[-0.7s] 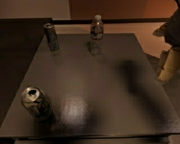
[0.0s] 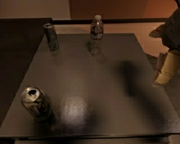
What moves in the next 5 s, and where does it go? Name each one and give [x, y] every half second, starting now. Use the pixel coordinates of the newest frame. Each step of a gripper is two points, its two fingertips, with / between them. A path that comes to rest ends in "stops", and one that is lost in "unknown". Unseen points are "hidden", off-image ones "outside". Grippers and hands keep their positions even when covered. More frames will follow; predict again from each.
green and silver soda can: [37, 104] [37, 104] [37, 104] [37, 104] [37, 104] [37, 104] [37, 104] [37, 104] [37, 101] [38, 95] [50, 84]
robot gripper: [156, 85]/[150, 35] [134, 91]/[129, 40] [112, 97]/[107, 46] [90, 102]/[86, 51] [73, 107]/[68, 56] [59, 114]/[51, 63] [51, 121]/[35, 69] [45, 120]/[28, 75] [41, 114]/[29, 82] [41, 105]/[35, 85] [52, 92]/[47, 74]

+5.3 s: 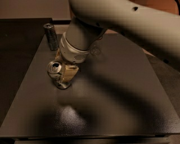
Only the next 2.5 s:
green and silver soda can: [59, 75] [70, 66] [78, 62] [78, 67] [77, 68] [77, 68]
robot gripper: [61, 83]/[56, 66] [73, 74]/[67, 58] [82, 71]/[74, 55] [82, 75]/[73, 59] [82, 76]/[72, 61] [82, 75]/[72, 61]

